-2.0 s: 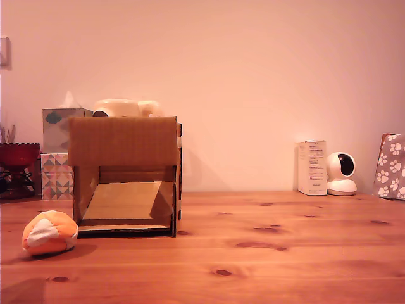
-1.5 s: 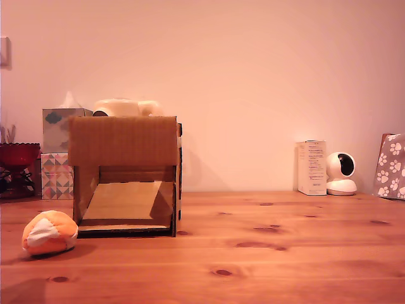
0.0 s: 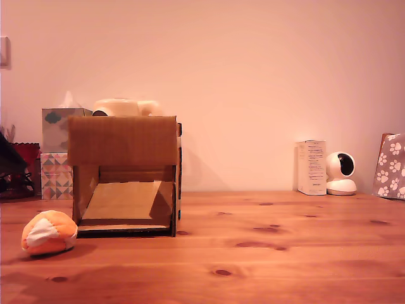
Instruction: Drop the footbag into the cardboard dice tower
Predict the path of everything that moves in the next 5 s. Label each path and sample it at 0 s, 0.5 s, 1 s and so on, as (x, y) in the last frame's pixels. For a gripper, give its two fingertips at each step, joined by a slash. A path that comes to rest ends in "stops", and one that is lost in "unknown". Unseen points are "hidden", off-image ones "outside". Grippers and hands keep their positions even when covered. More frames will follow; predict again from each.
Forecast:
orange and white footbag: (50, 233) (50, 233) (50, 233) (50, 232) (47, 220) (49, 163) (69, 64) (107, 50) (124, 108) (117, 175) (113, 229)
black robot gripper: (27, 165)/(23, 169) (47, 183)/(28, 186) (67, 201)/(33, 203) (71, 228)/(36, 226) (58, 229)/(45, 223) (59, 171)/(48, 167) (80, 72)/(70, 69) (118, 58)/(108, 57) (139, 74)/(126, 78) (142, 73)/(122, 82) (136, 73)/(115, 84)

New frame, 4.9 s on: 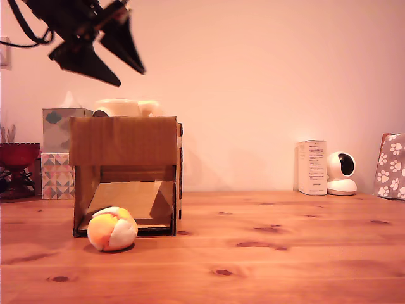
orange and white footbag: (113, 229) (114, 229) (115, 229) (115, 229) (115, 229) (115, 229) (115, 229) (115, 229) (115, 229) (113, 222) (108, 188)
black robot gripper: (144, 72)/(120, 85) (108, 74)/(97, 81) (61, 88)/(58, 92) (23, 107)/(20, 111) outside outside (56, 153)/(52, 158) (79, 172)/(61, 177) (106, 195)/(73, 201) (127, 208)/(84, 213) (122, 179)/(90, 182)

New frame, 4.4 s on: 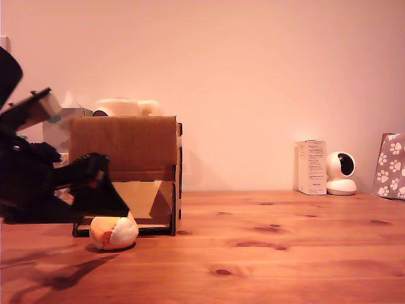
orange and white footbag: (115, 229) (109, 195) (104, 160) (98, 109) (108, 65) (127, 83) (133, 158) (132, 206) (129, 228) stops
black robot gripper: (128, 213)/(83, 220) (123, 185)/(89, 188) (117, 156)/(95, 157) (112, 111)/(100, 111) (119, 69)/(108, 70) (136, 85)/(125, 85) (145, 88)/(121, 93) (136, 74)/(115, 80) (116, 51)/(111, 56) (88, 84)/(83, 88) (60, 116)/(56, 121)

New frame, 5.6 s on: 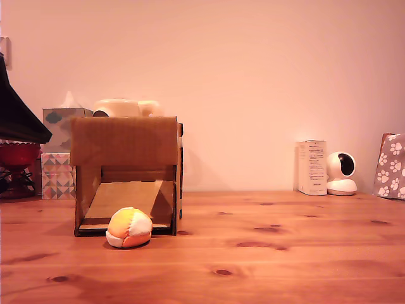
orange and white footbag: (129, 228) (129, 228) (129, 228) (129, 228) (129, 228) (128, 219) (124, 198) (112, 132) (96, 34) (119, 68) (130, 91)
black robot gripper: (51, 135)/(47, 143) (99, 155)/(94, 160) (127, 178)/(96, 185) (139, 205)/(86, 209) (151, 221)/(103, 226) (146, 216)/(115, 218) (135, 194)/(121, 194) (123, 125)/(109, 126) (109, 33)/(97, 33) (130, 66)/(118, 66) (141, 89)/(128, 89)

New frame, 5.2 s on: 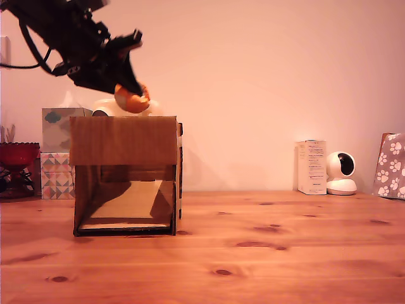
orange and white footbag: (132, 97) (116, 227) (117, 228) (117, 228) (117, 228) (117, 228) (117, 228) (117, 228) (117, 228) (116, 226) (107, 194)
black robot gripper: (142, 95)/(130, 96) (149, 75)/(121, 85) (126, 76)/(121, 80) (90, 103)/(86, 108) (58, 115)/(53, 121) (73, 152)/(68, 158) (105, 169)/(94, 176) (128, 184)/(93, 191) (138, 219)/(93, 221) (131, 227)/(109, 225) (120, 193)/(105, 192)

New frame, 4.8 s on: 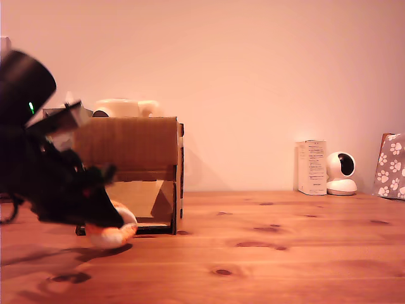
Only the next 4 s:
orange and white footbag: (111, 225) (103, 148) (103, 58) (121, 64) (123, 114) (115, 205) (109, 226) stops
black robot gripper: (123, 224)/(108, 222) (115, 146)/(101, 146) (115, 60)/(103, 60) (130, 65)/(119, 66) (133, 96)/(118, 96) (131, 100)/(102, 103) (116, 73)/(106, 78) (89, 66)/(85, 71) (56, 79)/(52, 85)

